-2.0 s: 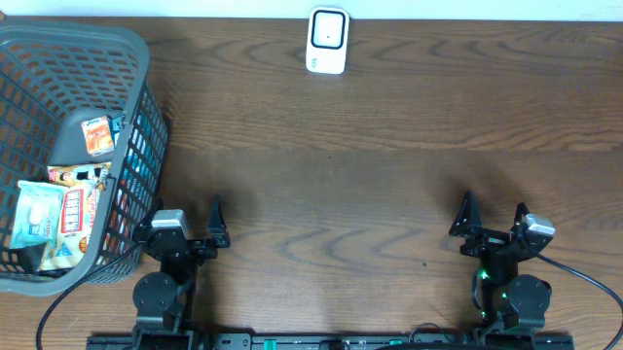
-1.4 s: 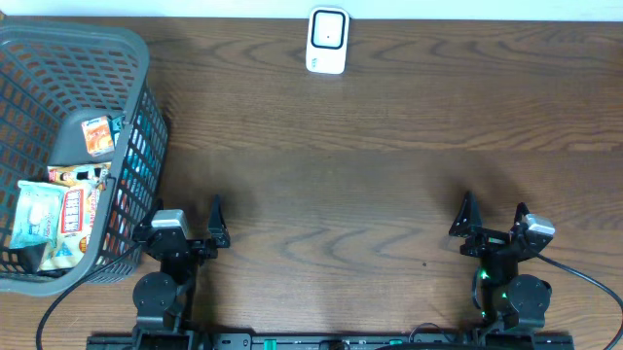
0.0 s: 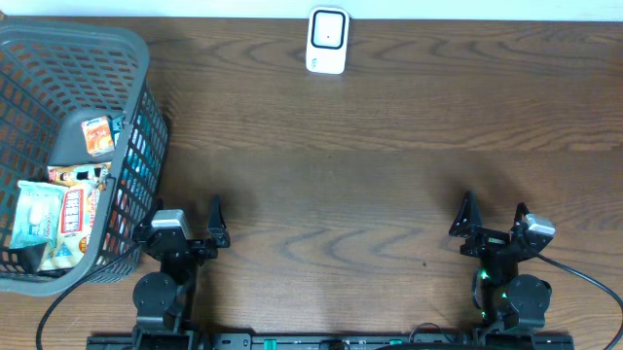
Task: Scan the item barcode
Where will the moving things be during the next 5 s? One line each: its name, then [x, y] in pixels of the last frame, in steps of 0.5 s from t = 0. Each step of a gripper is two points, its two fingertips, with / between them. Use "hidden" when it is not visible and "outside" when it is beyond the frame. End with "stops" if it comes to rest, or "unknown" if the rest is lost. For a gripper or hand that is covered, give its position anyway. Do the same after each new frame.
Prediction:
robot's left gripper: [162, 200]/[215, 200] [162, 200]/[215, 200] [162, 200]/[215, 200] [162, 200]/[215, 200] [194, 196]/[244, 211] [195, 179]/[249, 205] [177, 107]/[235, 118] [113, 118]/[167, 93] [13, 174]/[39, 119] [77, 194]/[109, 154] [103, 208]/[137, 176]

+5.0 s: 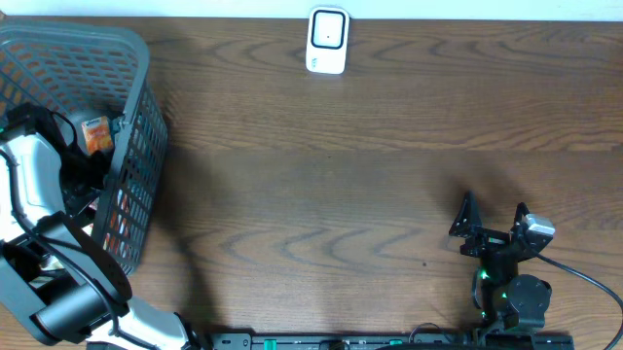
red snack bar: hidden hidden hidden hidden [58, 151] [131, 78] [296, 89] [358, 136] [373, 163] [385, 185] [385, 185]
robot's left gripper: [103, 208]/[137, 176] [98, 218]/[134, 187] [115, 232]/[144, 205] [135, 225]/[136, 224] [66, 149]/[67, 147] [113, 73]/[115, 72] [335, 86]/[336, 86] [375, 157]/[376, 157] [388, 185]/[400, 185] [338, 165]/[378, 170] [91, 85]/[154, 57]

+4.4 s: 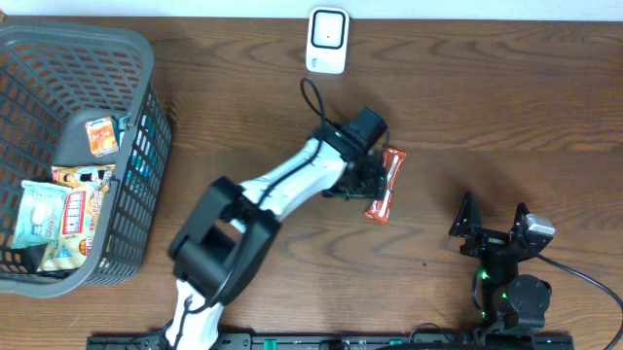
blue mouthwash bottle: [135, 150] [135, 150] [135, 150] [135, 150] [138, 152] [138, 152] [135, 149] [117, 134] [195, 135] [273, 136] [324, 142]
robot's left gripper: [354, 188]/[387, 191] [155, 69]/[218, 55] [23, 150]/[70, 109] [99, 161]/[145, 146] [114, 145]/[158, 140] [120, 151]/[162, 145] [131, 151]/[158, 147] [97, 131]/[129, 126] [49, 81]/[86, 68] [245, 92]/[273, 93] [337, 152]/[364, 158]

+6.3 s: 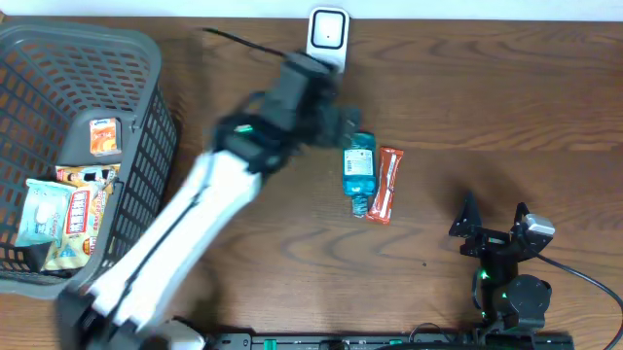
yellow snack bag: [81, 216] [81, 216] [81, 216] [81, 216] [63, 193] [46, 169] [30, 143] [49, 110] [189, 92] [287, 142] [304, 156]
pale teal wipes pack: [44, 214] [44, 214] [44, 214] [44, 214] hidden hidden hidden [61, 231] hidden [61, 231] [61, 231]
robot's left gripper: [311, 99]/[359, 112] [30, 160]/[72, 109] [34, 220]/[62, 172] [81, 229]/[121, 201] [97, 215]/[99, 214] [84, 197]/[86, 196] [35, 172]/[37, 170] [43, 108]/[45, 107] [229, 116]/[231, 117] [310, 159]/[312, 159] [307, 181]/[317, 180]

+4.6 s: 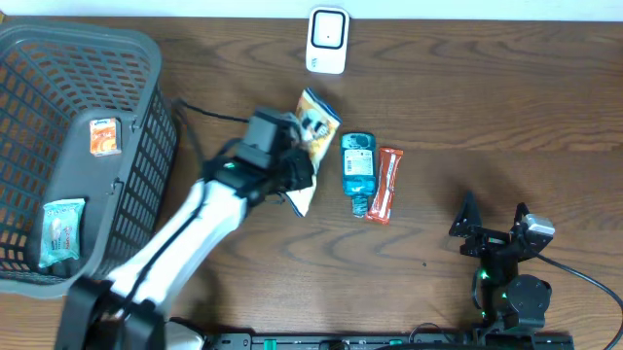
yellow snack bag: [307, 152] [304, 158] [301, 163] [299, 168] stops
small orange tissue pack: [105, 136] [105, 136] [105, 136] [105, 136] [105, 136] [105, 136] [105, 136] hidden hidden [70, 70] [211, 78]
robot's left gripper: [314, 167]/[316, 167] [297, 182]/[325, 179] [296, 143]/[342, 142] [143, 74]/[204, 56] [9, 145]/[53, 102] [57, 152]/[101, 128] [67, 133]/[112, 119] [79, 134]/[112, 125] [87, 132]/[102, 126] [13, 72]/[33, 63] [223, 57]/[240, 64]

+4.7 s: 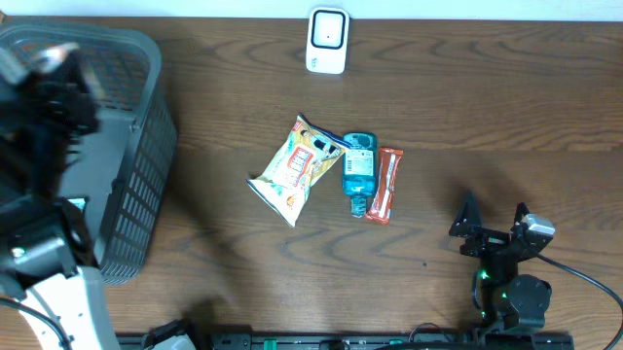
small orange tissue pack: [70, 70] [305, 84] [403, 131] [417, 163] [422, 175] [426, 184] stops
robot's left gripper: [65, 56]/[87, 53] [311, 66]/[326, 74] [407, 117]/[420, 124] [421, 150]/[434, 156] [423, 163]/[437, 169] [414, 158]/[440, 170] [316, 70]/[360, 84] [60, 113]/[111, 78] [53, 208]/[87, 167] [54, 236]/[93, 205] [55, 238]/[91, 211]

